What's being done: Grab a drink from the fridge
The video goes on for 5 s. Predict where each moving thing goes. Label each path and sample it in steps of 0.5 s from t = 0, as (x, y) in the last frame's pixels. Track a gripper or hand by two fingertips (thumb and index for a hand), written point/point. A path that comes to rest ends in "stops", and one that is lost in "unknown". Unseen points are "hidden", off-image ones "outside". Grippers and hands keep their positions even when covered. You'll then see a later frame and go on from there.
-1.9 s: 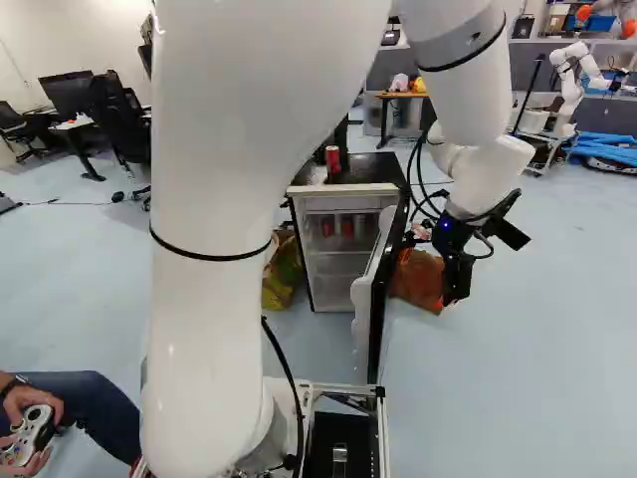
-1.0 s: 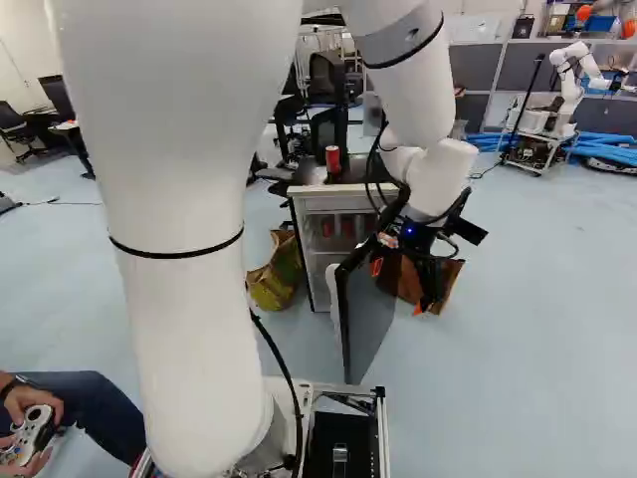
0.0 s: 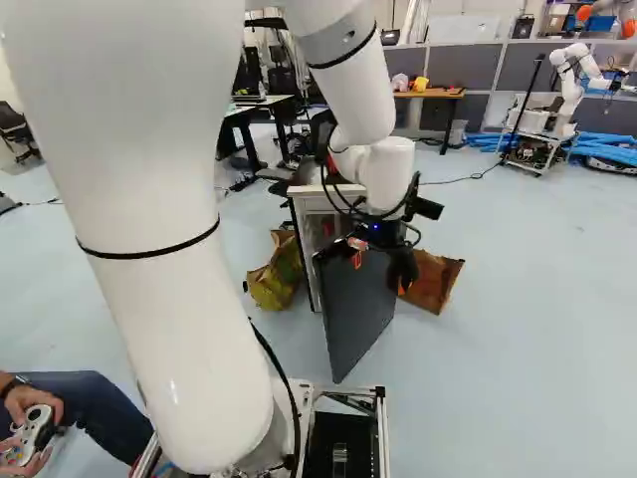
black mini fridge door: (359, 282) (355, 277) (351, 272) (349, 267) (348, 263) (348, 260) (349, 257) stops
robot gripper: (357, 267)/(400, 294) (351, 253)/(394, 276) (344, 240)/(388, 259) (334, 230)/(378, 248) (325, 222)/(368, 237) (315, 216)/(357, 228) (310, 212)/(352, 221) (307, 208)/(348, 216) (307, 205)/(348, 212) stops

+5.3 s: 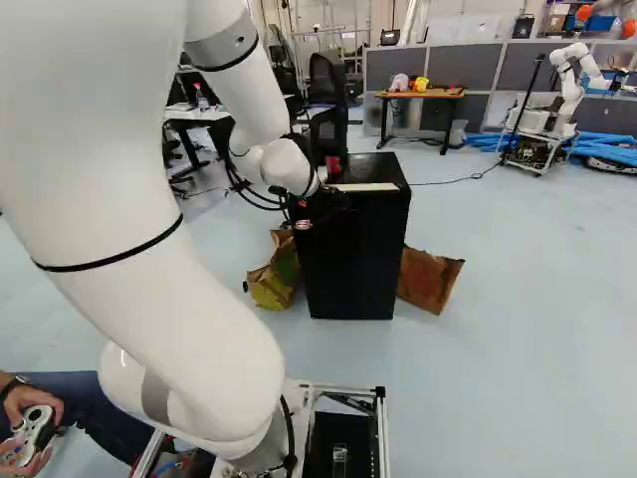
robot gripper: (302, 202)/(345, 208) (302, 193)/(346, 197) (305, 181)/(347, 184) (310, 172)/(350, 175) (314, 170)/(351, 172) (317, 168)/(352, 170) (319, 164)/(354, 166) (322, 161)/(354, 162) (326, 159)/(350, 160) (328, 157)/(344, 157) (328, 148)/(344, 148)
hand on the left: (23, 442)/(51, 449) (23, 442)/(51, 450) (20, 441)/(50, 451) (19, 441)/(50, 451) (18, 442)/(51, 450) (19, 442)/(51, 450) (19, 442)/(51, 450) (17, 443)/(51, 450) (10, 452)/(49, 448) (15, 451)/(46, 449) (20, 453)/(51, 450)

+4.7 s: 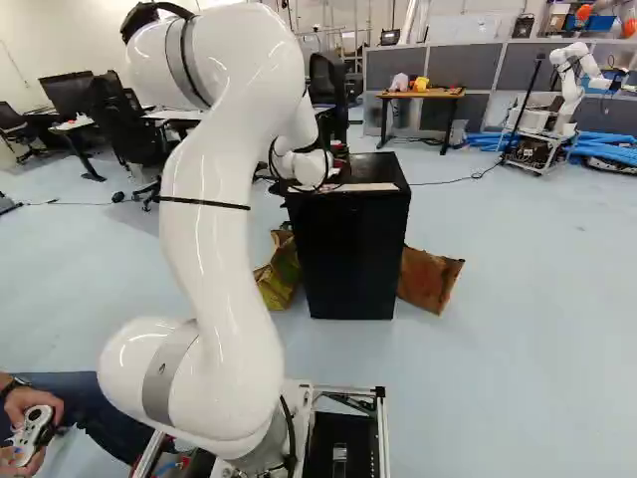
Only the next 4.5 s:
red soda can: (336, 154) (336, 144) (335, 144) (332, 146) (325, 152) (316, 165) (306, 183) (298, 199) (294, 210) (291, 222)
silver game controller: (29, 436) (29, 436) (33, 443) (21, 469) hidden hidden hidden hidden hidden hidden
robot gripper: (328, 154)/(344, 154) (328, 144)/(344, 144) (327, 144)/(343, 144) (324, 146)/(340, 146) (317, 152)/(334, 152) (306, 165)/(324, 165) (296, 182)/(316, 182) (288, 198)/(309, 198) (284, 209)/(306, 209) (280, 221)/(303, 221)
hand on the left: (16, 451)/(46, 449) (23, 454)/(54, 451) (35, 453)/(50, 456) outside outside outside outside outside outside outside
hand on the right: (19, 426)/(58, 421) (19, 426)/(59, 421) (43, 422)/(63, 426) (24, 460)/(47, 460) outside outside outside outside outside outside

